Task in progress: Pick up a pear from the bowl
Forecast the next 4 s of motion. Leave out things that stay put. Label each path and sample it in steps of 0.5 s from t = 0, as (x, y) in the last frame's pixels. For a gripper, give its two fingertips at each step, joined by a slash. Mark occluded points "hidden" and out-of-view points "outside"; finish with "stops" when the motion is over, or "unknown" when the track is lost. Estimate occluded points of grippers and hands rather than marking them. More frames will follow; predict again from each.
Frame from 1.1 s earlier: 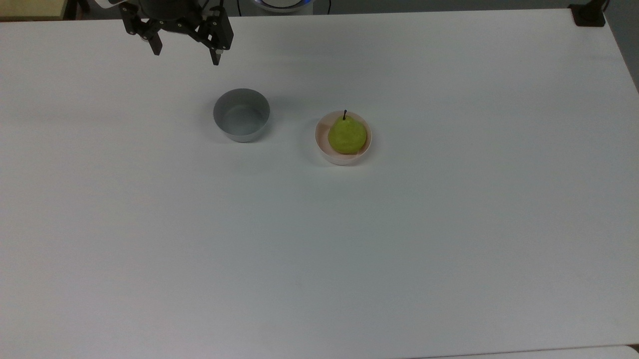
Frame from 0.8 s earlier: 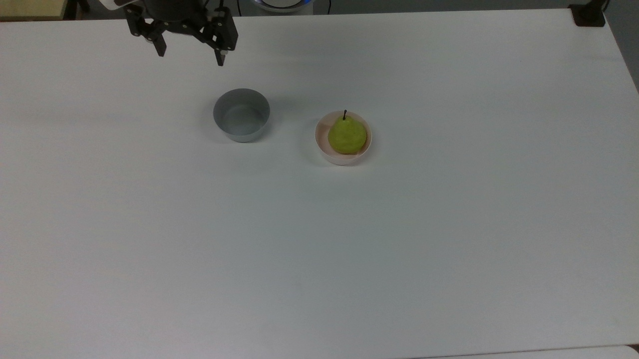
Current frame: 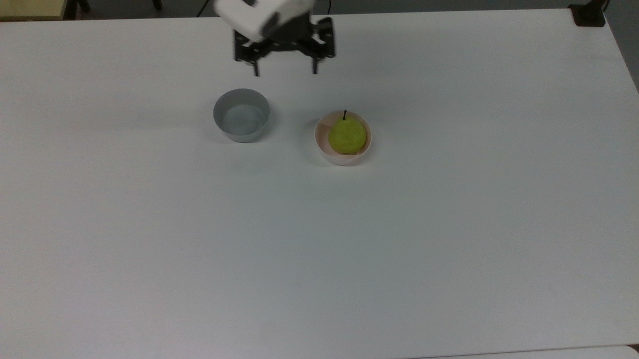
green pear: (347, 136) (347, 136) (343, 137) (343, 137) (314, 132) (251, 151) (246, 173) (244, 182) (245, 185)
black two-finger gripper: (257, 77)/(316, 74) (313, 120)/(359, 113) (321, 141)/(363, 133) (325, 142)/(362, 132) (295, 135)/(336, 129) (230, 151)/(275, 152) (225, 173)/(268, 174) (217, 175)/(265, 177) (212, 172)/(265, 175)

